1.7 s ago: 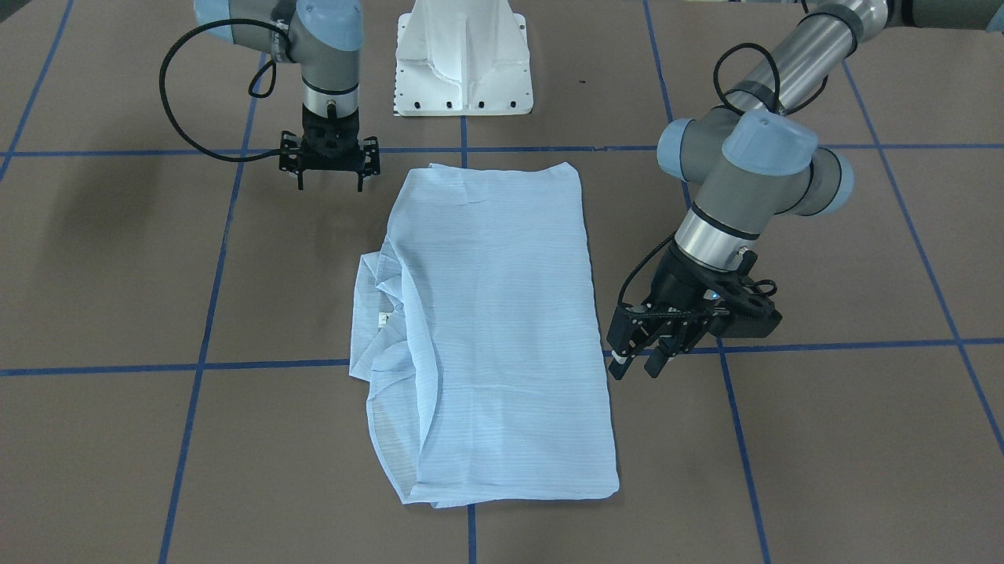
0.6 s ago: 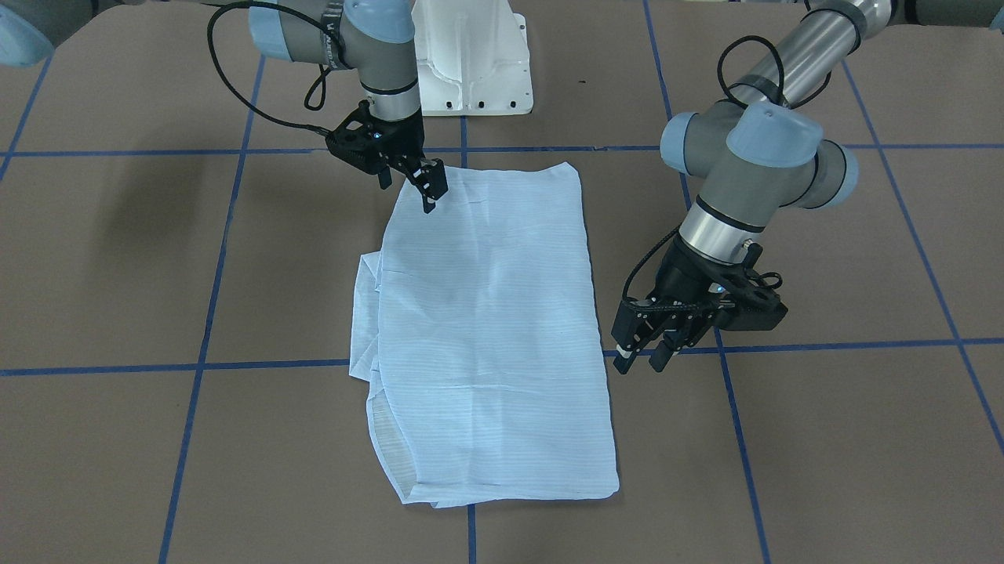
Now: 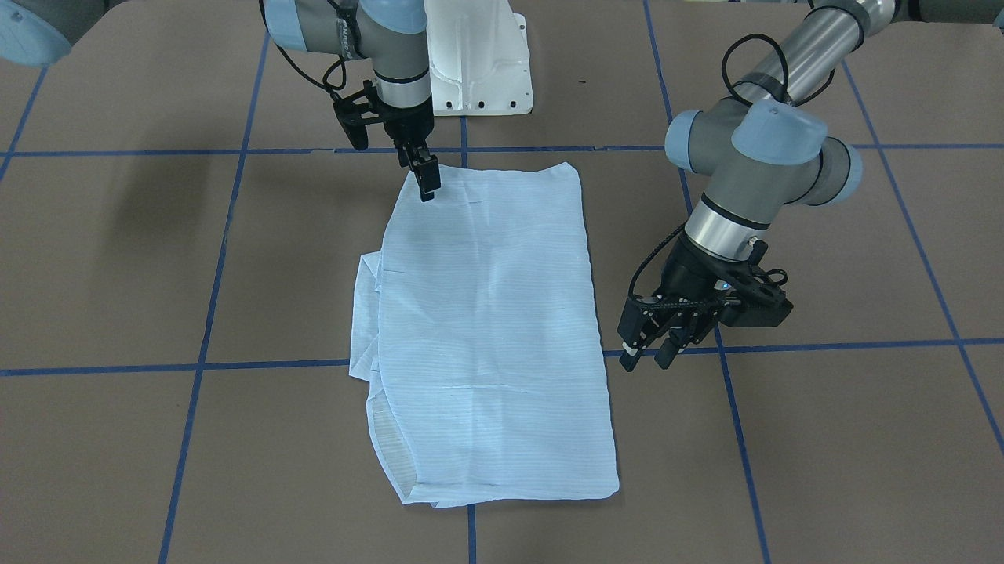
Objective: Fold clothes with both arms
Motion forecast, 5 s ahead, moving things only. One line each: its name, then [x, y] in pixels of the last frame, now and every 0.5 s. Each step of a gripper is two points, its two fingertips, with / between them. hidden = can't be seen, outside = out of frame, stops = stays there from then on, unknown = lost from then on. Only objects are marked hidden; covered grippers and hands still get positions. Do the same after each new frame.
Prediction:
robot's right gripper: [427, 199]/[407, 168] [430, 190]/[414, 157] [434, 189]/[419, 156] [434, 188]/[421, 159] [429, 183]/[425, 173] [429, 182]/[429, 182] [434, 178]/[434, 178] [436, 186]/[431, 174] [440, 191]/[430, 168] [444, 193]/[434, 172] [440, 184]/[439, 181]

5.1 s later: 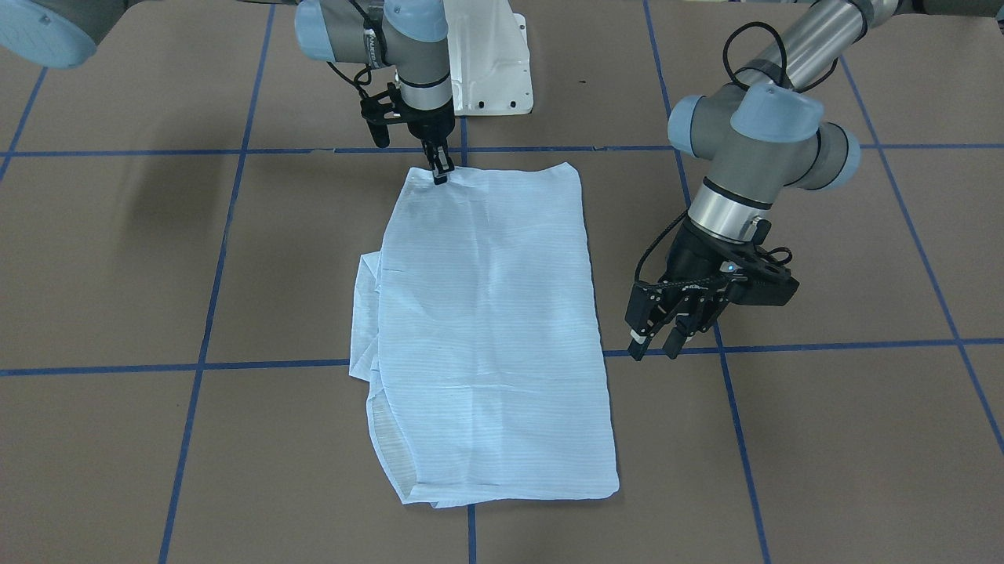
light blue shirt: [486, 340] [486, 339] [486, 338] [486, 337] [486, 337] [486, 337] [486, 334] [479, 283] [484, 298] [490, 312] [494, 326]
robot's left gripper: [666, 357]/[634, 358] [660, 352]/[628, 353] [605, 268]/[579, 269] [578, 193]/[557, 196] [575, 173]/[555, 178] [572, 173]/[556, 177] [559, 170]/[559, 170] [556, 98]/[555, 98] [562, 98]/[561, 98] [582, 205]/[581, 205] [598, 318]/[598, 318]
robot's right gripper: [440, 183]/[439, 182] [440, 181]/[440, 180] [436, 173]/[436, 173] [436, 171]/[436, 170] [436, 171]/[436, 170] [437, 170]/[437, 170] [437, 168]/[437, 167] [418, 125]/[418, 124] [405, 142]/[405, 141] [430, 248]/[430, 248] [438, 331]/[438, 331]

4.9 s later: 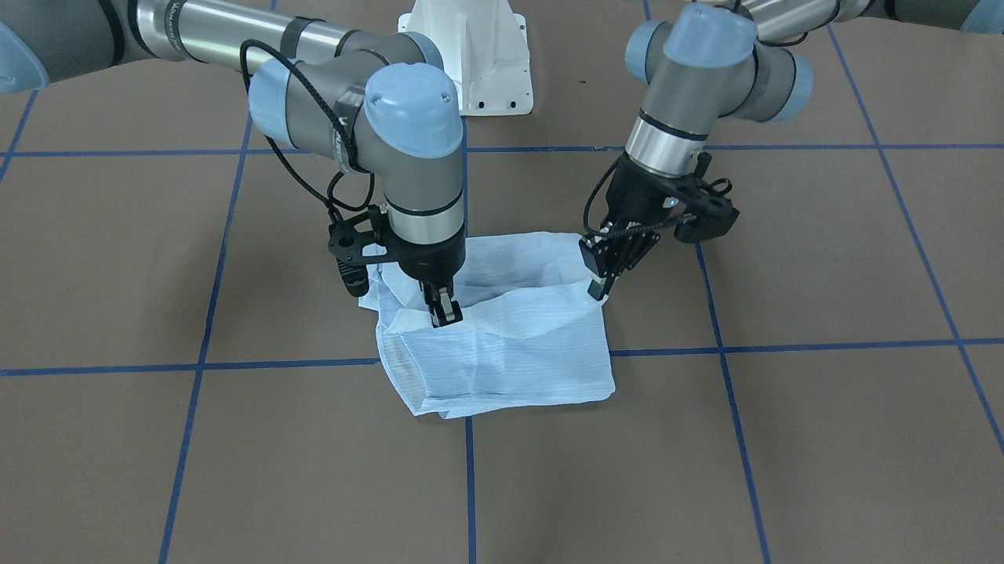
light blue shirt: [494, 324] [496, 332] [497, 341] stops
robot's left gripper: [596, 298]/[595, 298] [609, 381]/[609, 381] [624, 410]/[621, 412] [688, 429]/[654, 440] [803, 400]/[761, 396] [1002, 369]/[949, 352] outside outside outside outside outside
robot's right gripper: [440, 322]/[439, 321] [434, 372]/[434, 370] [444, 427]/[428, 396] [386, 464]/[352, 413] [186, 450]/[141, 413] outside outside outside outside outside outside

